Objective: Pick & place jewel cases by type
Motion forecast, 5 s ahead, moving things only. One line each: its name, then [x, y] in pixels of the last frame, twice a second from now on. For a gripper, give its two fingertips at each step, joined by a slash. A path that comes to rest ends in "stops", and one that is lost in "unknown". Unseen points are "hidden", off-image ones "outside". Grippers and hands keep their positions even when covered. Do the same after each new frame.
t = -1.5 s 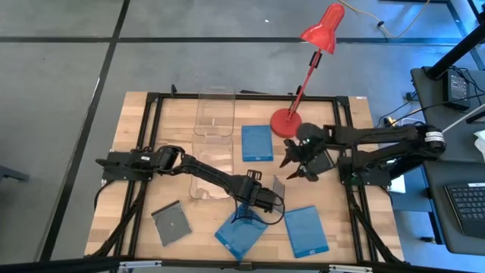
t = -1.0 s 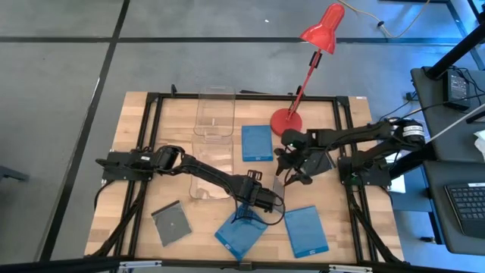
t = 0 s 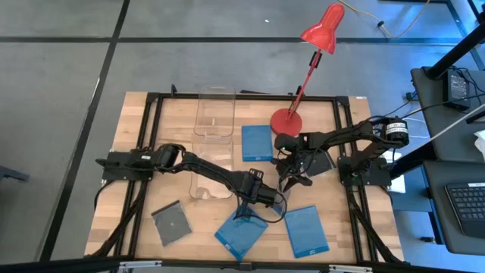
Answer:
black CD jewel case: [280, 198] [281, 198] [281, 198] [280, 197] [278, 196] [260, 179] [238, 158] [226, 155] [219, 163] [216, 167] [217, 168]
robot's left gripper: [254, 195]/[254, 195] [246, 199]/[246, 199] [243, 205]/[243, 205] [248, 185]/[248, 185] [249, 165]/[249, 165] [233, 161]/[233, 161] [222, 147]/[222, 147] stops
robot's right gripper: [283, 193]/[279, 190] [282, 192]/[280, 191] [283, 193]/[281, 192] [281, 193]/[279, 192] [278, 191]/[277, 191] [265, 185]/[265, 185] [235, 148]/[236, 148] [223, 151]/[223, 151] [213, 163]/[213, 163] [218, 164]/[218, 164] [218, 164]/[218, 164]

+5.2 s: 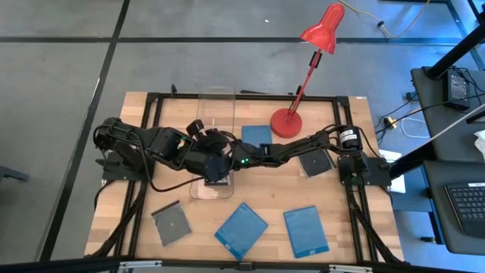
black CD jewel case: [217, 168] [217, 170] [217, 171] [217, 174] [217, 179] stops
robot's left gripper: [224, 146]/[225, 146] [224, 148]/[224, 149] [224, 148]/[224, 148] [224, 148]/[224, 149] [224, 148]/[224, 148] [224, 149]/[224, 149] [230, 150]/[230, 150] [260, 149]/[260, 149] [266, 149]/[266, 149] [260, 151]/[260, 151] [266, 171]/[266, 171]
robot's right gripper: [217, 165]/[218, 165] [217, 166]/[218, 166] [215, 166]/[218, 165] [216, 167]/[218, 165] [223, 170]/[225, 167] [229, 160]/[231, 156] [264, 149]/[266, 144] [277, 151]/[280, 148] [279, 148]/[282, 147] [282, 146]/[285, 147] [282, 155]/[286, 155]

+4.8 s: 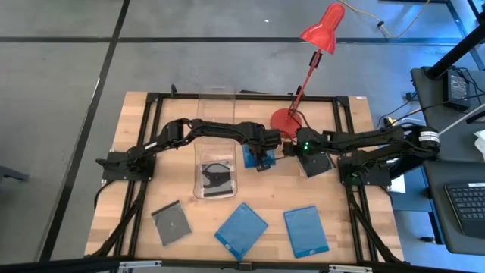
blue Blu-ray case: [258, 149] [260, 155] [262, 162] [264, 169] [264, 169] [264, 169] [265, 169] [266, 169] [268, 169] stops
robot's left gripper: [262, 158]/[262, 158] [268, 179]/[268, 179] [269, 174]/[270, 176] [261, 168]/[262, 174] [246, 166]/[248, 173] [247, 166]/[249, 174] [249, 166]/[252, 174] [249, 166]/[252, 174] [249, 165]/[251, 173] stops
robot's right gripper: [283, 152]/[286, 152] [282, 158]/[285, 159] [282, 159]/[285, 159] [282, 160]/[285, 160] [282, 160]/[285, 160] [282, 162]/[285, 162] [277, 164]/[281, 164] [274, 167]/[277, 166] [273, 165]/[276, 165] [271, 171]/[273, 170] [272, 171]/[272, 171]

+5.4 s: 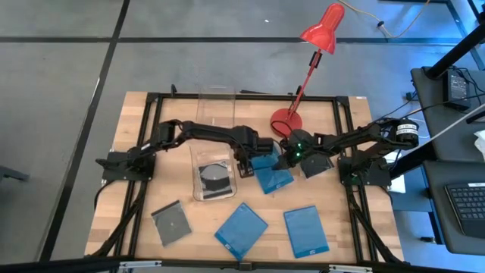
blue Blu-ray case: [271, 170] [259, 151] [248, 120] [234, 108] [226, 110] [226, 109] [226, 109] [225, 110] [225, 111] [226, 115] [220, 121]
robot's left gripper: [241, 157]/[243, 165] [239, 125]/[243, 134] [224, 110]/[231, 118] [218, 112]/[224, 121] [211, 111]/[218, 119] stops
robot's right gripper: [272, 170]/[272, 170] [259, 154]/[260, 154] [248, 119]/[248, 119] [232, 110]/[232, 110] [228, 112]/[228, 112] [228, 111]/[229, 111] [228, 111]/[229, 111] [228, 110]/[231, 111] [229, 112]/[233, 113] [235, 114]/[239, 115] [228, 104]/[232, 105]

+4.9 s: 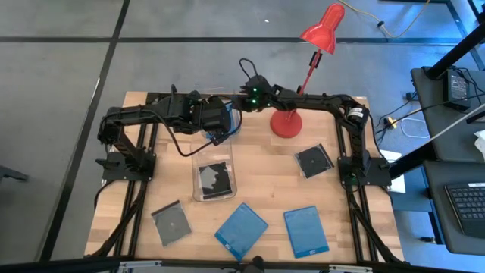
robot's left gripper: [213, 110]/[219, 119] [208, 123]/[213, 132] [204, 136]/[211, 144] [225, 145]/[230, 154] [264, 169]/[263, 180] [286, 201]/[284, 210] [298, 213]/[296, 222] [293, 221]/[292, 229] [286, 226]/[284, 233] [283, 226]/[282, 233] [285, 222]/[284, 229]
robot's right gripper: [229, 106]/[233, 107] [234, 120]/[237, 117] [237, 141]/[238, 136] [255, 155]/[256, 150] [281, 171]/[284, 167] [303, 198]/[307, 194] [321, 204]/[327, 198] [317, 214]/[326, 205] [315, 225]/[322, 218] [314, 221]/[321, 216] [310, 220]/[316, 217]

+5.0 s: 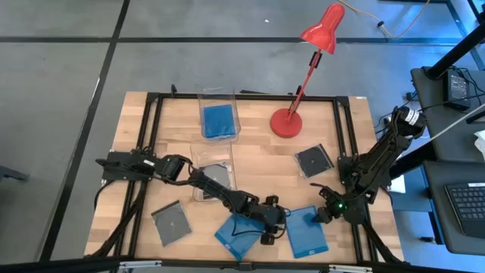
blue Blu-ray case: [306, 231] [307, 229] [307, 226] [307, 226] [301, 223] [277, 207] [245, 165] [220, 122] [216, 105] [218, 108] [218, 111]
robot's left gripper: [285, 222]/[284, 229] [286, 216]/[286, 222] [286, 216]/[286, 222] [285, 216]/[285, 222] [292, 192]/[293, 199] [272, 189]/[272, 198] [253, 203]/[251, 212] [225, 197]/[224, 206] [210, 196]/[209, 204] [211, 193]/[210, 201] [211, 191]/[210, 199]
robot's right gripper: [310, 220]/[316, 217] [305, 217]/[309, 214] [306, 218]/[309, 216] [310, 222]/[310, 221] [304, 220]/[304, 220] [279, 202]/[279, 202] [250, 162]/[250, 162] [217, 109]/[217, 109] [219, 98]/[219, 98] [220, 104]/[220, 104] [219, 104]/[222, 103]

